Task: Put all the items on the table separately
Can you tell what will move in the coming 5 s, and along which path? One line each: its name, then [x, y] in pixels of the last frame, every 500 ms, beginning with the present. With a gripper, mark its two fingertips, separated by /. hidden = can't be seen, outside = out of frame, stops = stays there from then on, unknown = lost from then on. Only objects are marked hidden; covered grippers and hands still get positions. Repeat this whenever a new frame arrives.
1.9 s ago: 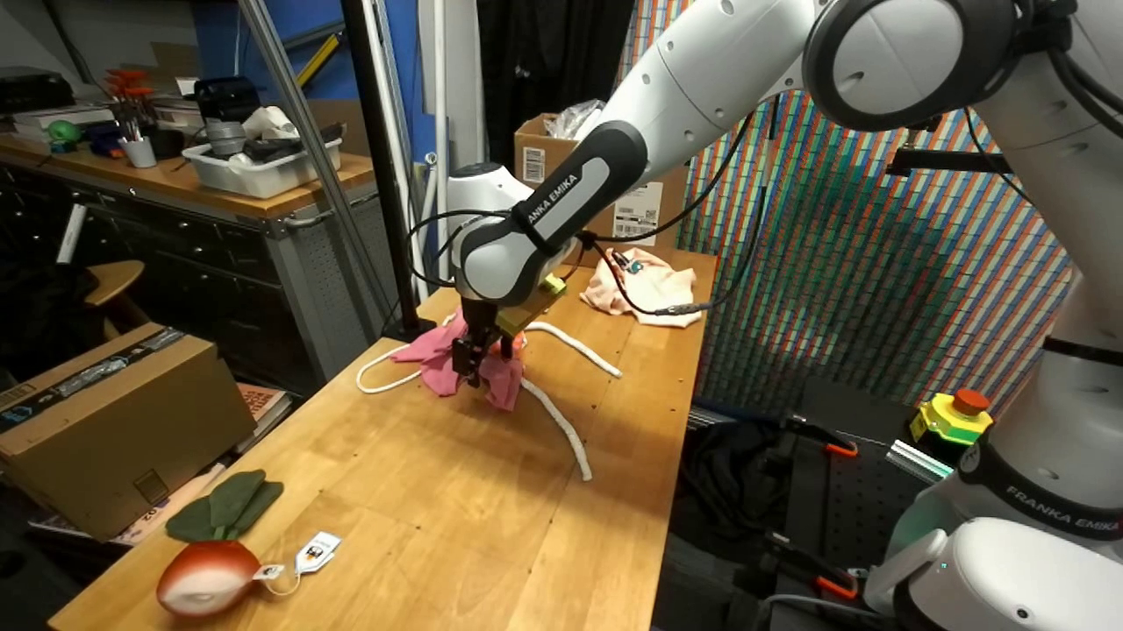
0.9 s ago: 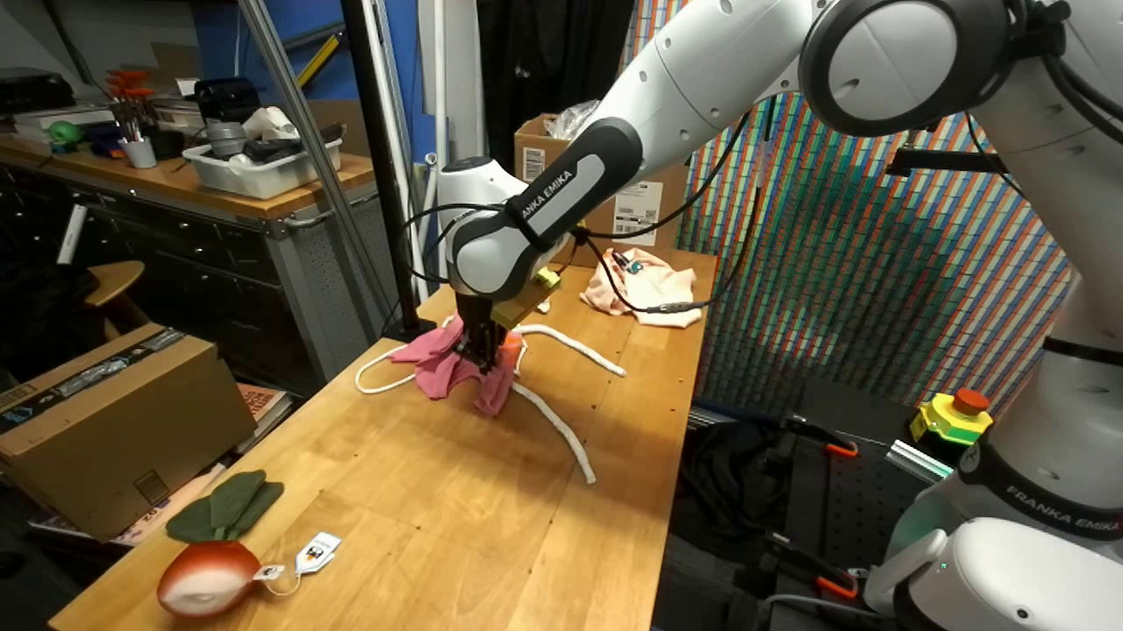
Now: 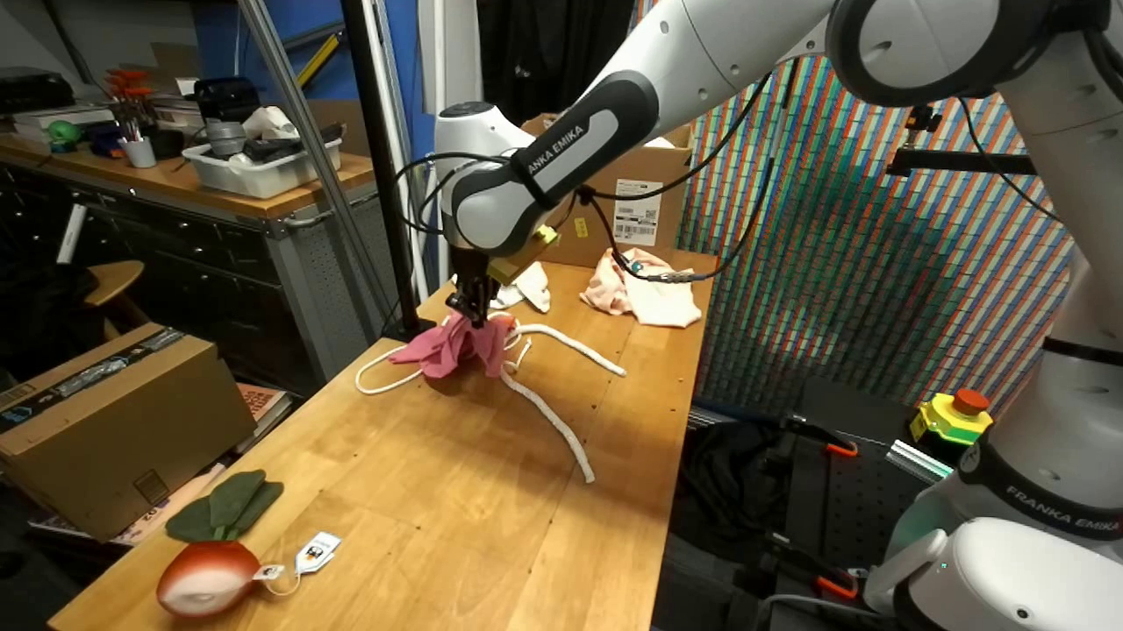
pink cloth with orange print: [456, 347] [453, 322] [456, 300] [461, 305] [453, 337] [451, 356] [454, 365] [465, 423] [442, 464] [479, 530] [487, 564]
gripper: [481, 324]/[479, 326] [474, 283]/[471, 285] [475, 241]/[472, 243] [473, 233]/[472, 235] [460, 259]/[459, 261] [455, 266]/[454, 268] [459, 265]/[458, 266] [465, 317]/[465, 319] [450, 343]/[450, 344] [480, 429]/[479, 431] [493, 524]/[492, 528]

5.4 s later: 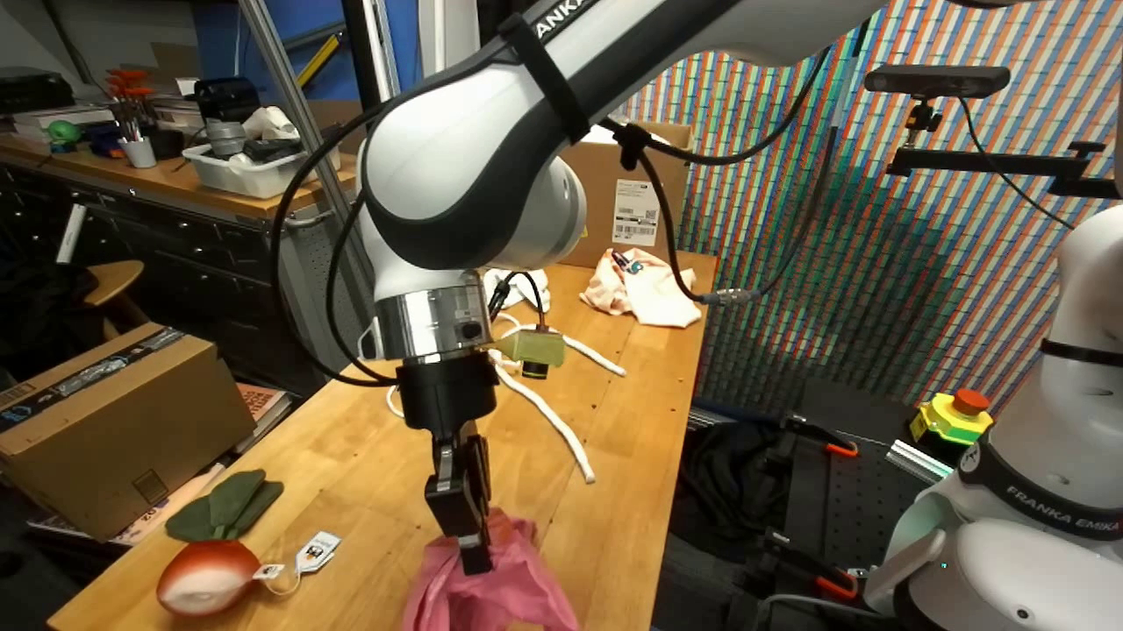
gripper: [484, 562]/[483, 566] [486, 557]/[477, 586] [481, 489]/[468, 542] [479, 410]/[467, 457] [493, 382]/[475, 422] [514, 362]/[492, 396] [536, 349]/[512, 379] [551, 336]/[526, 362] [555, 331]/[530, 355] [559, 326]/[534, 348] [562, 325]/[538, 346]

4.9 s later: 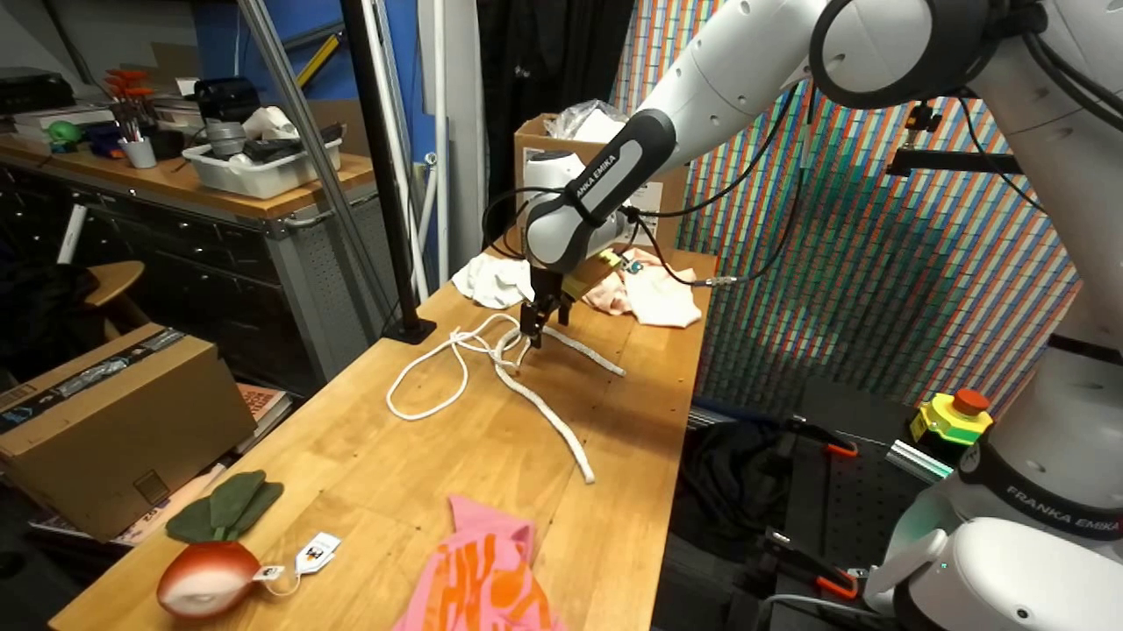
thick white rope: [555, 387] [553, 389] [551, 392] [562, 394] [575, 399] [564, 411] [557, 418] [562, 413] [582, 409] [592, 410] [595, 412]
gripper: [562, 324]/[538, 346] [560, 336]/[545, 350] [553, 342]/[550, 345] [568, 344]/[565, 347] [609, 356]/[606, 358] [605, 385]/[601, 387] [589, 389]/[584, 388] [604, 383]/[599, 382] [634, 376]/[629, 376] [654, 373]/[649, 373] [657, 365]/[633, 368]

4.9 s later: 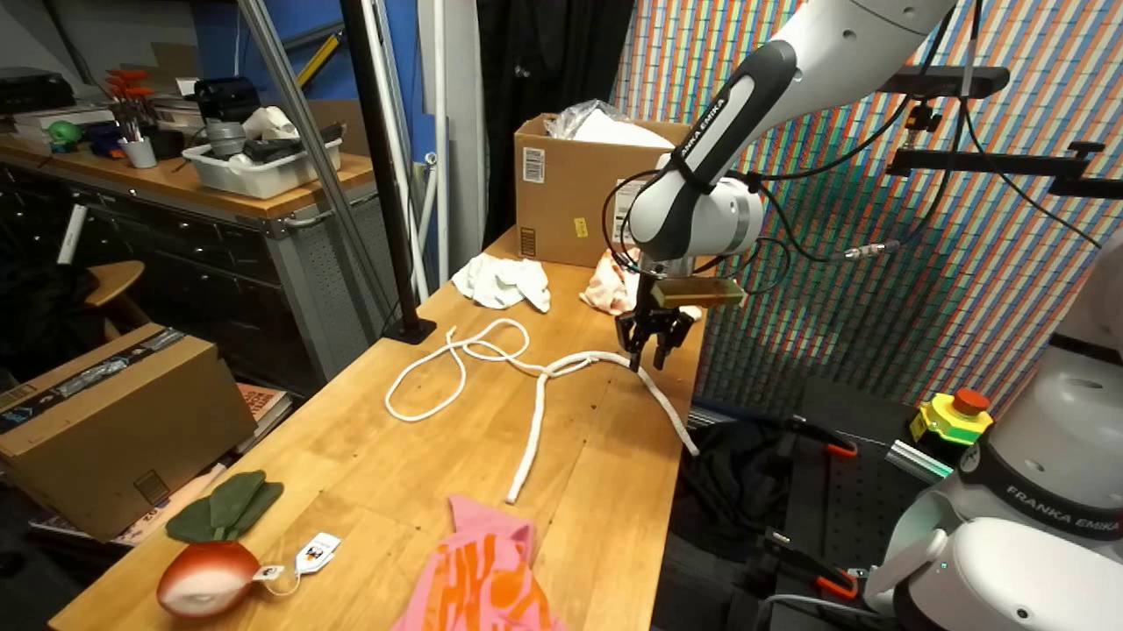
gripper: [657, 367]/[636, 369] [650, 342]/[612, 354] [611, 315]/[581, 335] [573, 296]/[553, 320] [549, 305]/[535, 331] [541, 329]/[531, 358] [539, 340]/[533, 371] [534, 341]/[529, 373] [530, 353]/[527, 372] [527, 358]/[527, 360] [511, 355]/[511, 358]

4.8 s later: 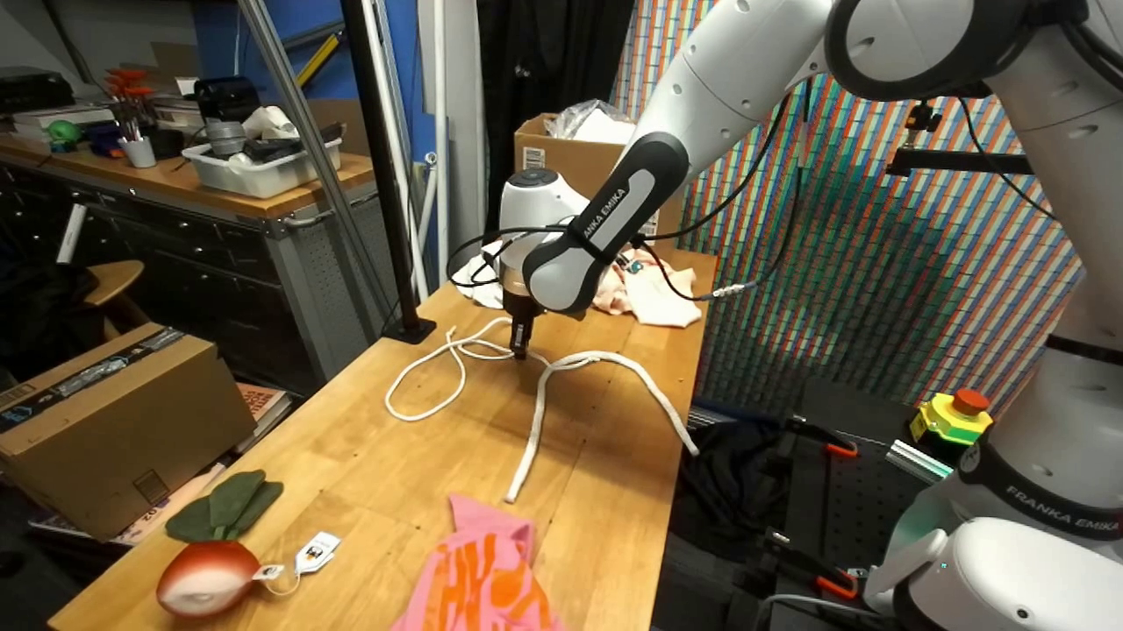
thin white rope: [475, 363] [467, 364] [457, 368] stops
gripper: [521, 355]/[520, 358] [489, 359]/[488, 361] [444, 354]/[443, 356] [437, 345]/[433, 353] [471, 334]/[454, 362] [495, 348]/[471, 385] [508, 368]/[479, 407] [525, 380]/[488, 416] [544, 383]/[502, 414] [564, 388]/[520, 414] [571, 396]/[526, 418]

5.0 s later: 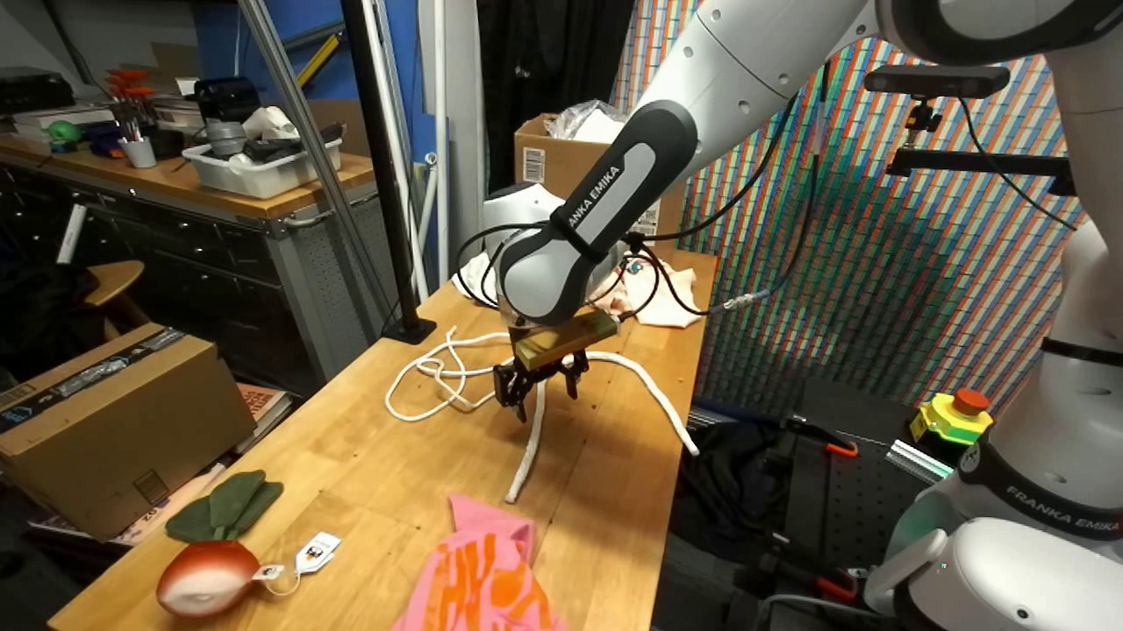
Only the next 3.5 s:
thick white rope: [595, 412] [596, 410] [604, 403] [613, 396] stops
gripper: [571, 396]/[526, 418] [573, 403]/[534, 421] [562, 411]/[549, 417] [563, 400]/[558, 403] [575, 385]/[554, 394] [573, 361]/[533, 385] [586, 323]/[562, 352] [619, 276]/[615, 296]

